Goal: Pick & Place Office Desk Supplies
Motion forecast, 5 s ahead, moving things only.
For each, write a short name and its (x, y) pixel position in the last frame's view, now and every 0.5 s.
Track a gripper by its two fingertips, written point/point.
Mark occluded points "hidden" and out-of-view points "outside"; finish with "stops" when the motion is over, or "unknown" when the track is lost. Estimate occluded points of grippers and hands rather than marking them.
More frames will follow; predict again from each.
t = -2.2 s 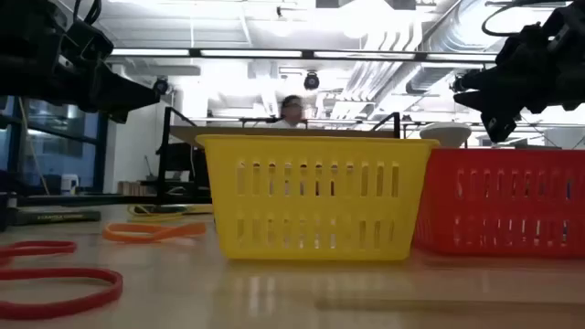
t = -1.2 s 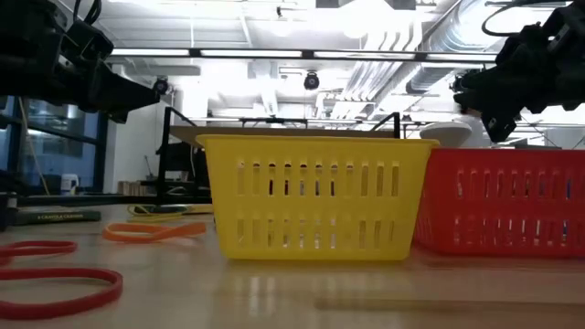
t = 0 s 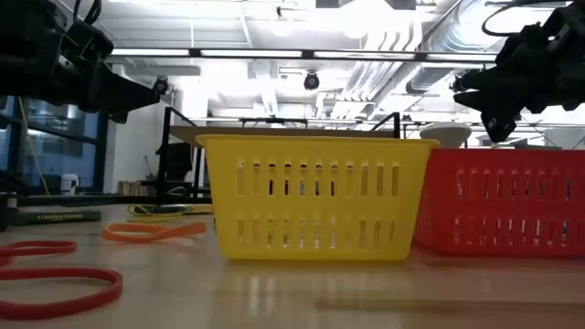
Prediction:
robot's left gripper: (160, 100)/(156, 97) (159, 100)/(156, 97) (160, 68)/(155, 63) (182, 44)/(180, 39) (226, 48)/(224, 44) (220, 57)/(217, 53) (196, 94)/(195, 91) (165, 136)/(166, 134) (155, 145)/(152, 145) (143, 182)/(139, 183) (140, 189)/(136, 191)

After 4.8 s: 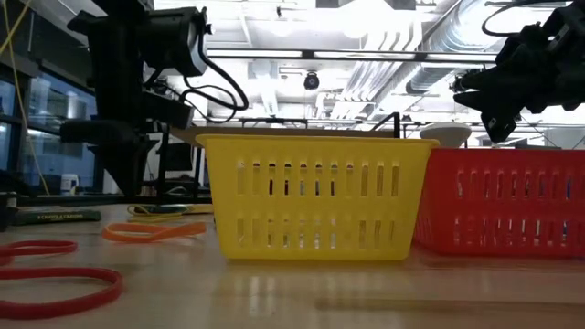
yellow rubber band: (158, 214) (158, 214) (158, 215) (157, 216) (156, 216) (156, 216) (160, 208) (174, 185) (196, 162) (235, 129) (260, 97)
robot's left gripper: (141, 186)/(138, 189) (138, 197)/(135, 200) (145, 196)/(142, 199) (143, 203)/(140, 206) (142, 203)/(140, 205) (137, 204)/(137, 204) (150, 179)/(150, 179) (181, 134)/(181, 134) (199, 102)/(199, 102) (226, 70)/(226, 70) (248, 32)/(248, 32)

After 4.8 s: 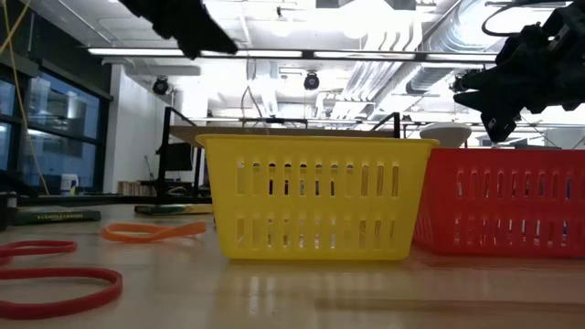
yellow rubber band: (252, 110) (271, 79) (289, 75) (303, 83) (303, 135) (303, 188) (303, 231) stops
robot's left gripper: (239, 42)/(239, 42) (257, 12)/(257, 12) outside (282, 13)/(282, 13) (285, 57)/(285, 57) (284, 83)/(282, 81) (286, 86)/(284, 84) (278, 96)/(276, 94) (214, 122)/(213, 120) (168, 138)/(169, 136) (143, 141)/(144, 139)

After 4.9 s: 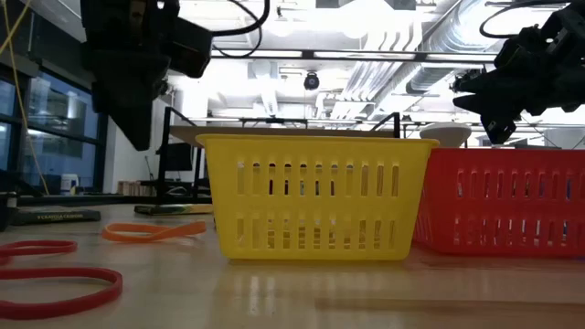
orange rubber band: (153, 232) (153, 232) (153, 232) (153, 232) (153, 232) (153, 232) (152, 232) (152, 232) (154, 225) (164, 189) (175, 154)
robot's left gripper: (146, 142)/(147, 140) (162, 133)/(164, 131) (154, 161)/(157, 160) (143, 195)/(146, 195) (134, 210)/(136, 210) (132, 217)/(135, 218) (127, 229)/(130, 230) (128, 228)/(128, 228) (141, 203)/(141, 203) (166, 127)/(166, 127) (171, 118)/(171, 118)

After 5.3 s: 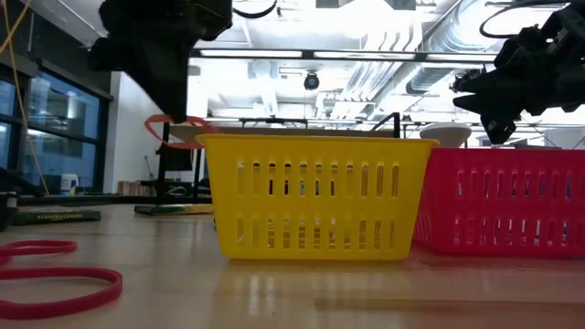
orange rubber band: (181, 133) (254, 123) hidden (302, 181) (302, 193) (302, 213) (302, 229) stops
robot's left gripper: (186, 116)/(186, 116) (253, 111)/(253, 111) (289, 138)/(289, 138) (290, 148)/(290, 148) (288, 149)/(288, 149) (285, 151)/(292, 146) (287, 150)/(294, 144) (273, 118)/(279, 110) (221, 99)/(224, 91) (137, 82)/(128, 73) (118, 86)/(104, 77)

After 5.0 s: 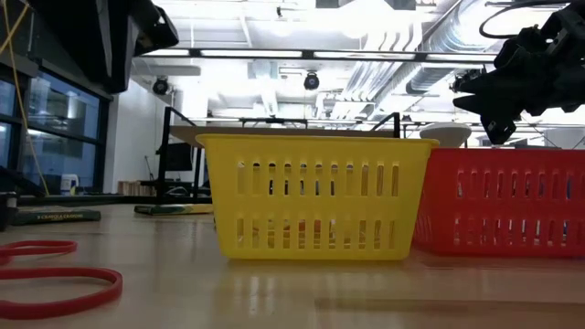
red rubber band: (49, 279) (49, 279) (49, 279) (49, 279) (49, 279) (49, 279) (48, 279) (55, 250) (76, 198) (102, 142) (168, 90)
robot's left gripper: (118, 86)/(104, 77) (51, 157)/(23, 153) (1, 215)/outside (34, 226)/(0, 231) (15, 248)/outside (8, 256)/outside outside (20, 178)/(20, 178) (48, 92)/(48, 92) (102, 24)/(102, 24) outside

